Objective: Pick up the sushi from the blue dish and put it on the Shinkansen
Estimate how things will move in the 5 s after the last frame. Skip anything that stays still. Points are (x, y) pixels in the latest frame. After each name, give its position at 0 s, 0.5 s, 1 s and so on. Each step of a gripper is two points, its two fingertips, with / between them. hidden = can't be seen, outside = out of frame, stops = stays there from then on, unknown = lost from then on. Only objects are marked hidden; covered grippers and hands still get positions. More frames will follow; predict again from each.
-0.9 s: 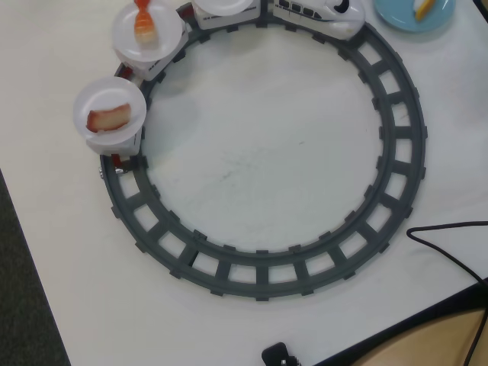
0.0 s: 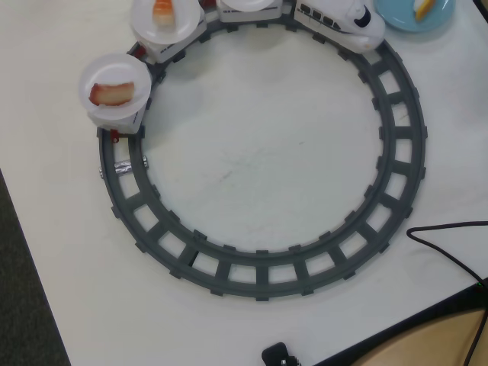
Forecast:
yellow egg sushi: (423, 7) (423, 7) (423, 7) (423, 7) (423, 7) hidden hidden hidden (463, 21) (439, 45) (423, 55)
white toy Shinkansen engine: (341, 19) (352, 27) (360, 33) (370, 40) (378, 48) (386, 57) (393, 69) (397, 81) (402, 94) (406, 108) (409, 122)
orange shrimp sushi: (163, 5) (175, 1) (186, 0) (200, 0) (214, 0) hidden hidden hidden hidden hidden hidden
red-edged beige sushi: (112, 94) (116, 80) (120, 67) (127, 54) (134, 43) (142, 32) (152, 21) (162, 14) (173, 7) (186, 2) (199, 0)
train car with white plate: (249, 0) (263, 0) (275, 0) (289, 1) (300, 3) (314, 6) (327, 10) (339, 15) (350, 21) (362, 28) (372, 35)
train car with white plate: (167, 22) (179, 15) (191, 10) (204, 5) (217, 3) (230, 1) (242, 0) (254, 0) (267, 0) (280, 0) (293, 1)
train car with white plate: (116, 92) (120, 79) (127, 68) (134, 56) (143, 47) (152, 37) (162, 27) (172, 20) (183, 13) (196, 8) (209, 4)
white robot gripper: outside outside outside outside (416, 2)/(431, 13) (415, 0)/(427, 7) outside outside (465, 15)/(456, 34) (445, 37)/(436, 57) (432, 45)/(425, 66)

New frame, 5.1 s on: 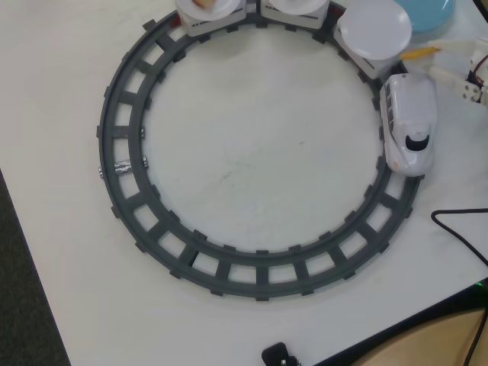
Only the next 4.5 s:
yellow egg sushi: (420, 56) (413, 49) (409, 51) (406, 59) (401, 70) (387, 64) (392, 76) (397, 88) (400, 101) (401, 108)
white toy Shinkansen engine: (409, 124) (410, 137) (409, 151) (408, 164) (405, 175) (400, 186) (394, 198) (386, 211) (376, 222) (370, 229)
orange shrimp sushi: hidden (314, 0) (324, 0) (339, 0) (352, 1) (368, 5) (378, 15) (389, 26) (398, 38) (403, 45)
red-edged beige sushi: (202, 0) (214, 0) hidden hidden hidden hidden hidden hidden hidden (314, 0)
train car with white plate: (374, 37) (382, 45) (389, 55) (396, 66) (403, 76) (409, 88) (412, 102) (414, 116) (415, 131) (416, 140)
train car with white plate: (296, 2) (308, 4) (320, 8) (333, 12) (344, 17) (355, 22) (365, 30) (375, 39) (385, 48) (390, 55)
train car with white plate: (211, 4) (223, 2) (236, 0) (249, 0) (260, 0) (272, 0) (285, 0) (298, 2) (311, 5) (319, 7)
white robot gripper: (429, 46)/(422, 67) (421, 36)/(420, 61) (417, 35)/(416, 62) (416, 40)/(412, 67) (423, 19)/(406, 80) outside outside outside (441, 43)/(441, 50) outside

